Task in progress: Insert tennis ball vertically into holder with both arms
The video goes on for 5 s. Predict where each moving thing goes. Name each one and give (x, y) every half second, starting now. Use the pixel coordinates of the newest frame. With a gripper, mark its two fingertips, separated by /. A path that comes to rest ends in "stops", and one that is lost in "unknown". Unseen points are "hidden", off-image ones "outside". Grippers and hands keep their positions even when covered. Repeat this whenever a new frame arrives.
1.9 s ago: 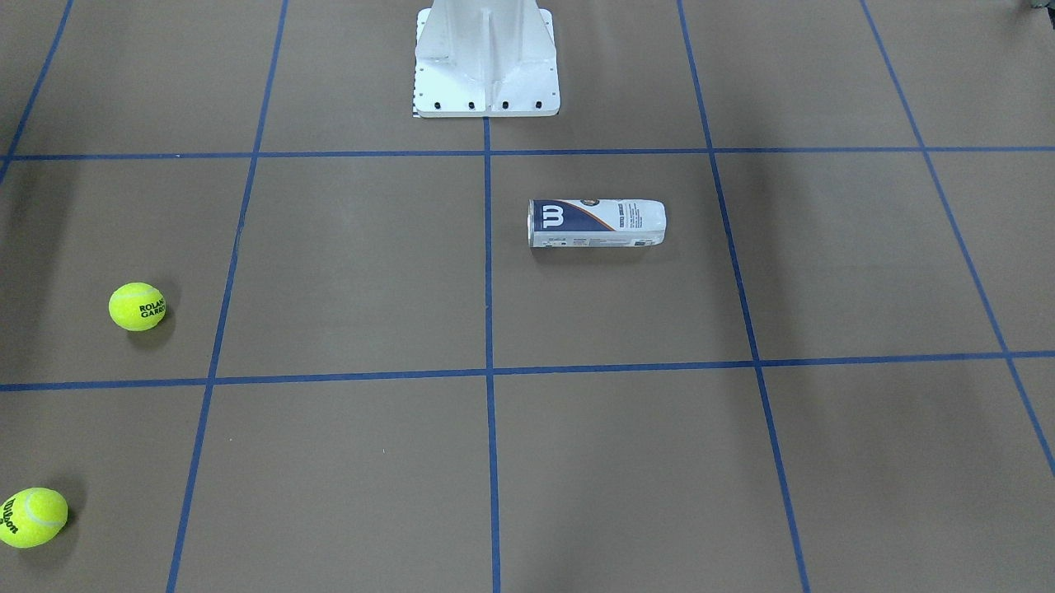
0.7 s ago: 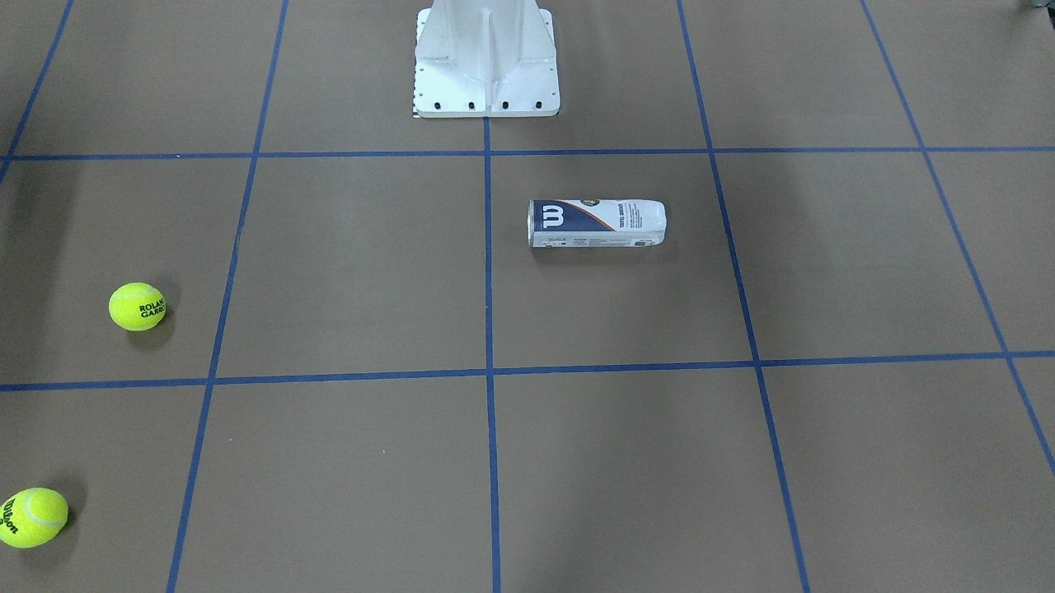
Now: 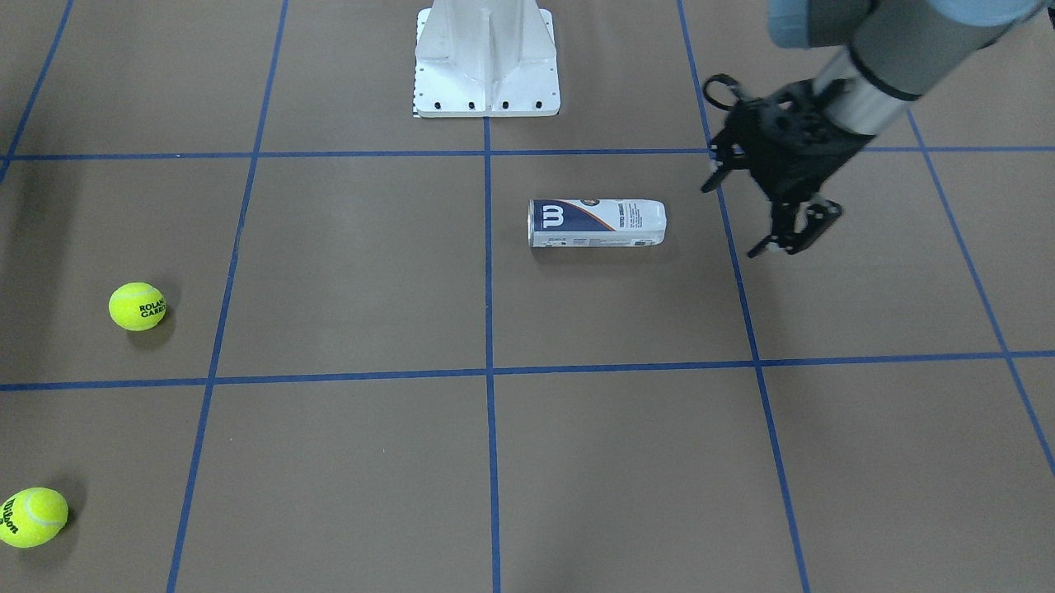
white and blue tennis ball can: (597, 222) (597, 222) (597, 222) (597, 222) (597, 222) (597, 222) (597, 222) (592, 221) (579, 217) (567, 213) (550, 221)
robot's left gripper: (752, 252)/(710, 192) (570, 229)/(548, 173) (536, 224)/(527, 176) (535, 227)/(529, 183) (537, 237)/(532, 194) (536, 238)/(531, 195) (535, 243)/(531, 200) (531, 247)/(527, 205) (530, 245)/(526, 209) (515, 231)/(508, 196) (467, 211)/(439, 179)

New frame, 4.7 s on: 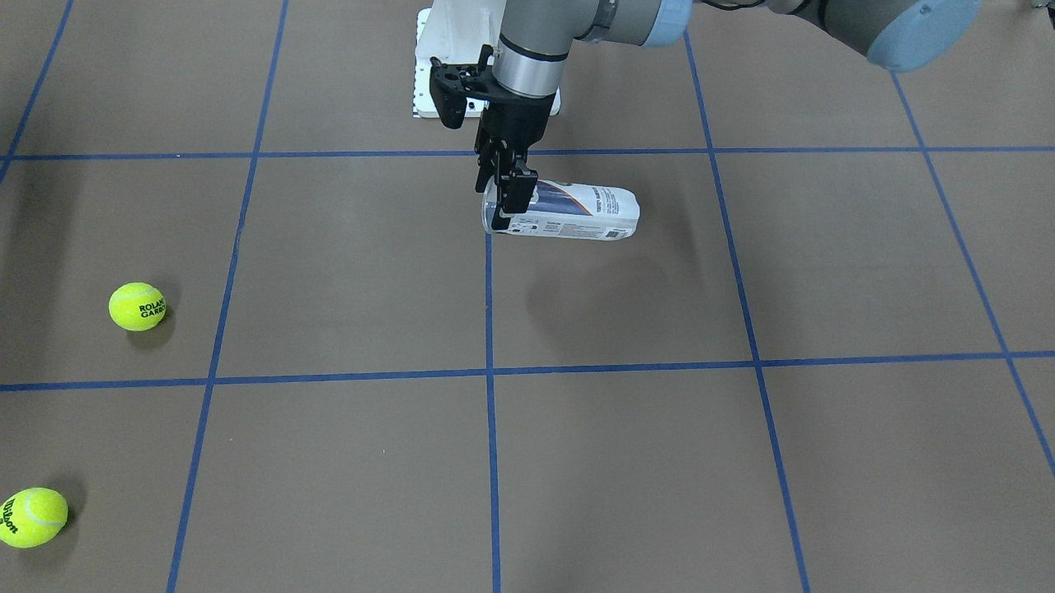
white and blue tennis ball can: (562, 211) (541, 229) (520, 247) (517, 257) (521, 263) (525, 269) (529, 272) stops
robot's left gripper: (498, 224)/(483, 191) (450, 197)/(412, 163) (512, 220)/(462, 185) (553, 257)/(506, 220) (548, 254)/(503, 218) (548, 257)/(503, 221) (549, 260)/(504, 225) (551, 259)/(505, 224) (558, 257)/(502, 216) (554, 235)/(492, 191) (649, 191)/(584, 151)

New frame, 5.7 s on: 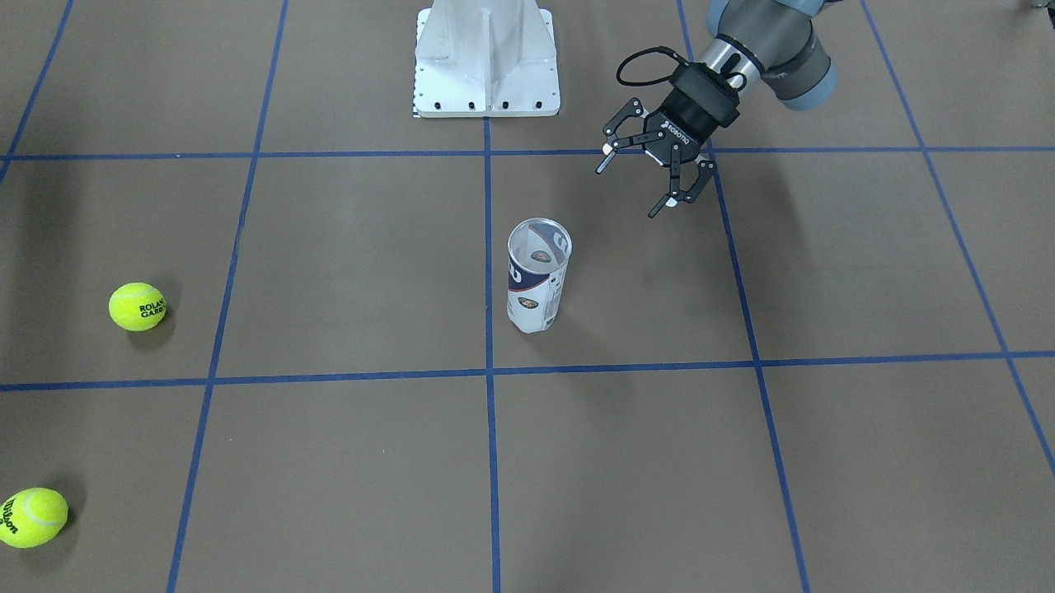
yellow Roland Garros tennis ball: (137, 306) (137, 306) (137, 306) (137, 306) (137, 306) (137, 306) (138, 306) (143, 306) (158, 313) (186, 314) (213, 316)
robot's left gripper: (645, 215)/(598, 175) (622, 236)/(575, 199) (623, 239)/(575, 203) (629, 246)/(581, 211) (631, 248)/(584, 214) (632, 248)/(584, 214) (632, 248)/(584, 215) (630, 247)/(583, 213) (617, 255)/(570, 221) (596, 282)/(545, 251) (596, 288)/(545, 258)
robot's right gripper: outside outside (25, 272)/outside (129, 292)/(65, 300) (159, 305)/(98, 316) (161, 308)/(101, 318) (171, 308)/(112, 318) (169, 308)/(126, 317) (187, 313)/(143, 326) (227, 319)/(183, 333) (250, 316)/(206, 330)

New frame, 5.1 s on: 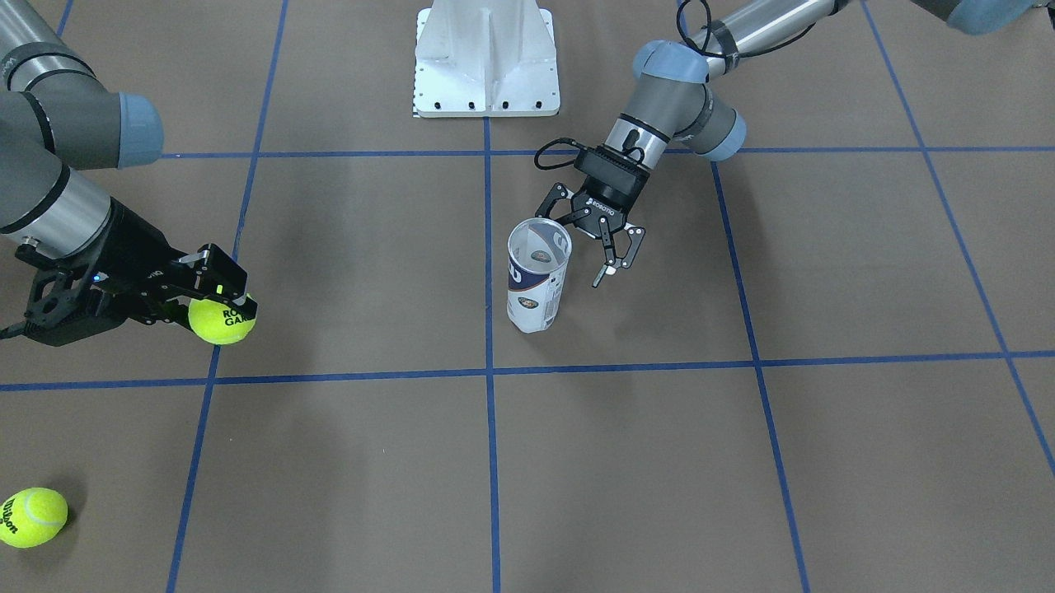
yellow Roland Garros tennis ball: (221, 316) (225, 313) (230, 312) (234, 310) (240, 307) (247, 302) (254, 296) (287, 283) (332, 267) (386, 246) (444, 224)
robot's left gripper: (590, 284)/(540, 254) (567, 283)/(518, 254) (568, 293)/(517, 265) (560, 294)/(509, 267) (551, 300)/(500, 272) (552, 301)/(501, 274) (546, 304)/(495, 277) (542, 309)/(491, 282) stops
robot's right gripper: (253, 316)/(209, 329) (257, 313)/(212, 327) (263, 311)/(219, 325) (264, 310)/(220, 324) (268, 309)/(224, 324) (273, 305)/(229, 320) (284, 296)/(240, 312) (301, 288)/(257, 305) (357, 269)/(312, 288) (432, 233)/(383, 254) (511, 206)/(462, 226)

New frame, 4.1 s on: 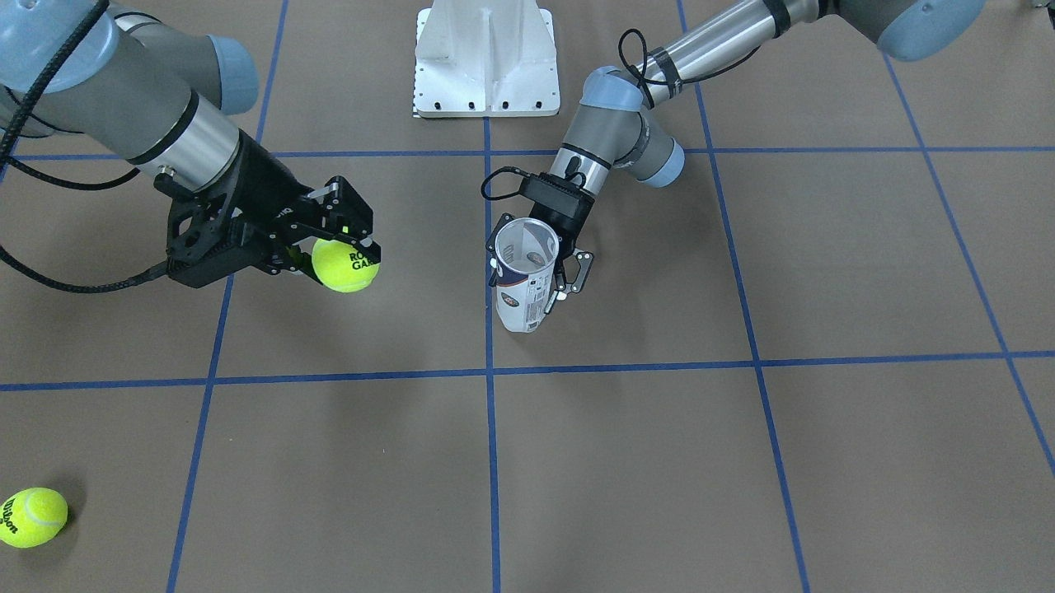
yellow Roland Garros tennis ball: (345, 262) (402, 240) (460, 218) (510, 201) (517, 209) (523, 218) (524, 220) (521, 244) (516, 278) (513, 306) (513, 307)
robot's right gripper: (379, 259)/(333, 279) (457, 223)/(407, 243) (521, 203)/(473, 223) (543, 204)/(494, 223) (549, 219)/(500, 237) (553, 222)/(503, 240) (553, 223)/(504, 240) (555, 230)/(506, 247) (558, 233)/(503, 251) (572, 221)/(502, 245) (527, 257)/(452, 280)

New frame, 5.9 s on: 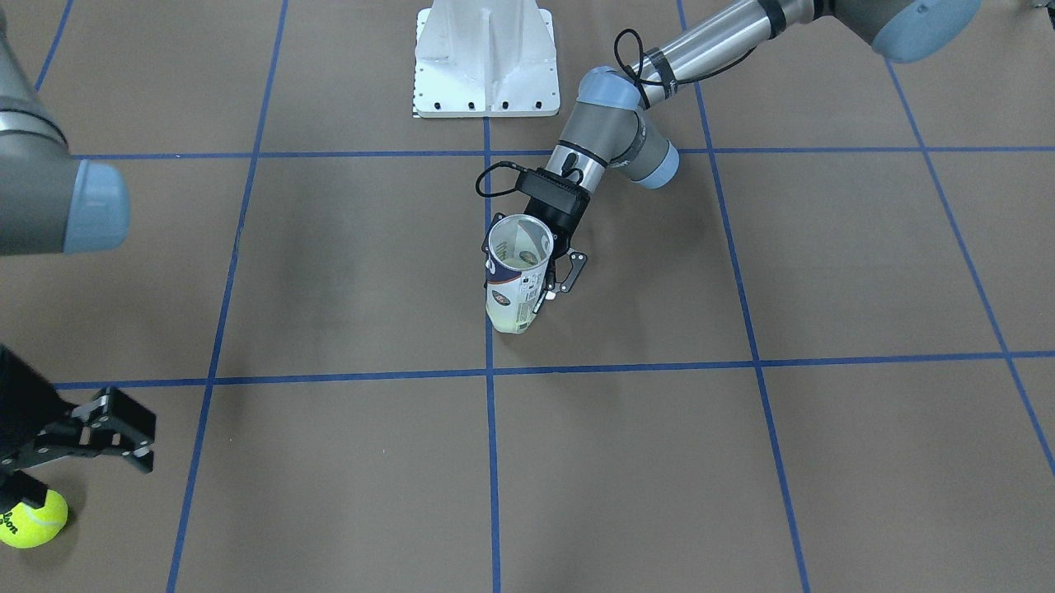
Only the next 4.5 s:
yellow Wilson tennis ball: (31, 517) (31, 517) (31, 517) (30, 518) (28, 518) (80, 496) (204, 443) (346, 372) (435, 304) (497, 253)
robot's right gripper: (146, 466)/(48, 498) (30, 515)/outside (30, 516)/outside (54, 514)/outside (65, 510)/outside (60, 518)/(1, 542) (102, 512)/(36, 536) (377, 372)/(317, 390) (531, 244)/(469, 263) (551, 229)/(493, 245)

